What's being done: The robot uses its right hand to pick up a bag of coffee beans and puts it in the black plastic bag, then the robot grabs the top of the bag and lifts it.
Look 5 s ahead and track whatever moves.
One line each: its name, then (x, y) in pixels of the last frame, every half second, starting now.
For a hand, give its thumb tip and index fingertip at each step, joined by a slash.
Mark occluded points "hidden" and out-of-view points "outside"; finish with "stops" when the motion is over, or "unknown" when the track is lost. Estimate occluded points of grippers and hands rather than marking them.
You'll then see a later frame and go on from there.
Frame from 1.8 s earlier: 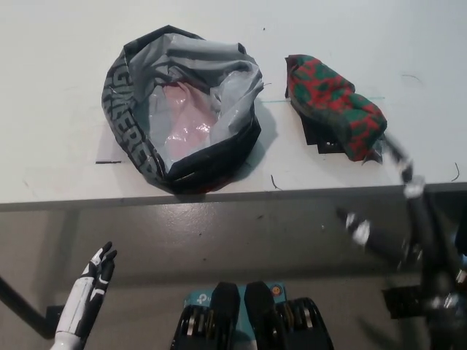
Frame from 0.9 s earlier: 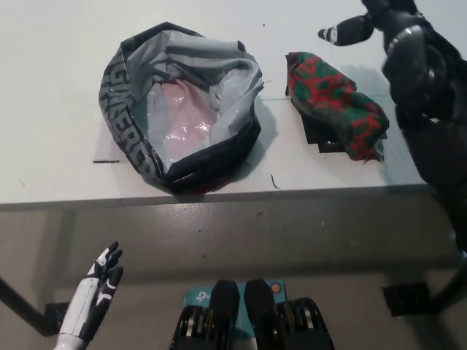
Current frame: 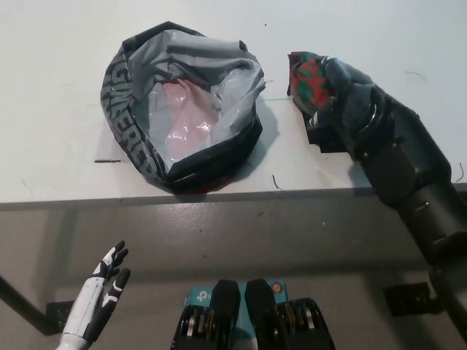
red and green coffee bean bag: (336, 105) (340, 104) (355, 99) (360, 98) (361, 97) (357, 64) (354, 18) hidden (182, 12) (175, 44) (173, 67)
left robot hand: (127, 271)/(123, 243) (129, 271)/(123, 243) (128, 271)/(123, 241) (129, 269)/(123, 240) (130, 269)/(124, 240) (132, 268)/(125, 239) (133, 267)/(126, 237) (135, 267)/(128, 237) (140, 268)/(131, 237) (144, 263)/(136, 231) (150, 257)/(141, 226)
right robot hand: (309, 122)/(322, 62) (317, 128)/(329, 71) (340, 127)/(358, 82) (350, 112)/(374, 83) (355, 99)/(385, 86) (353, 59)/(386, 58) (353, 9)/(385, 11) outside (175, 5)/(197, 0) (174, 43)/(197, 15) (174, 73)/(195, 35)

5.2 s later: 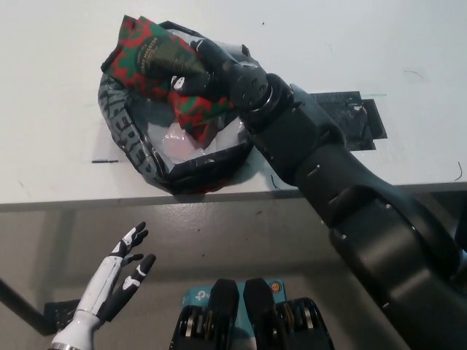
red and green coffee bean bag: (173, 75) (174, 79) (184, 97) (186, 101) (186, 101) (186, 101) (186, 101) (188, 104) (188, 105) (188, 105) (185, 103)
black plastic bag: (182, 109) (184, 106) (189, 104) (190, 104) (190, 104) (190, 104) (190, 104) (192, 105) (193, 106) (193, 105) (186, 101)
left robot hand: (153, 256)/(144, 224) (153, 252)/(145, 219) (151, 247)/(146, 216) (149, 246)/(145, 217) (149, 246)/(145, 217) (149, 247)/(146, 218) (150, 253)/(145, 224) (150, 254)/(146, 225) (151, 254)/(146, 224) (151, 252)/(146, 222) (150, 249)/(147, 220)
right robot hand: (173, 82)/(192, 44) (179, 84)/(184, 37) (185, 100)/(184, 38) (186, 39)/(197, 8) outside (250, 14)/(273, 0) (244, 77)/(270, 6) (247, 98)/(268, 38) (260, 112)/(277, 70) (267, 116)/(279, 83) (254, 86)/(266, 60)

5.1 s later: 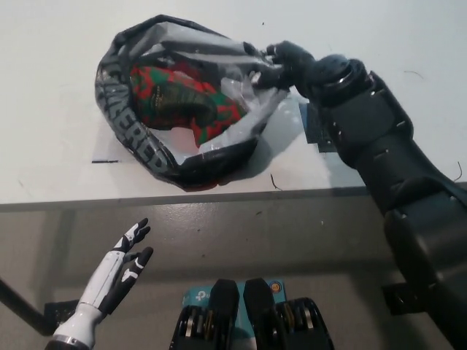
red and green coffee bean bag: (184, 103) (171, 101) hidden hidden hidden hidden hidden hidden (104, 125) stops
black plastic bag: (184, 100) (166, 86) (163, 74) (168, 62) (182, 34) (167, 21) (136, 49) (114, 85) (108, 104) stops
left robot hand: (150, 249)/(147, 219) (150, 247)/(147, 219) (150, 245)/(147, 217) (152, 245)/(149, 218) (156, 247)/(153, 219) (170, 252)/(160, 219) (185, 257)/(171, 221) (192, 259)/(177, 221) (192, 258)/(178, 221) (197, 263)/(182, 225) (200, 266)/(186, 228)
right robot hand: (251, 79)/(263, 54) (204, 17)/(212, 0) outside outside outside outside outside (131, 0)/(142, 0) (169, 29)/(189, 9) (228, 13)/(253, 4) outside

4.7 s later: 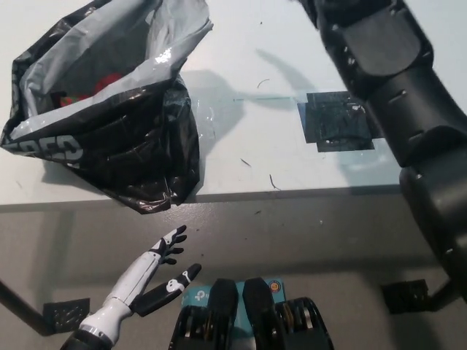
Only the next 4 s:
left robot hand: (199, 265)/(185, 227) (201, 267)/(188, 228) (192, 259)/(183, 227) (181, 248)/(176, 220) (169, 240)/(165, 213) (161, 246)/(158, 219) (153, 253)/(151, 226) (152, 247)/(149, 219) (158, 250)/(149, 218)
right robot hand: (252, 0)/(277, 0) outside outside (353, 146)/(367, 108) (344, 265)/(361, 218) (331, 283)/(359, 244) (324, 287)/(355, 244) (323, 280)/(355, 236) (324, 279)/(355, 237)

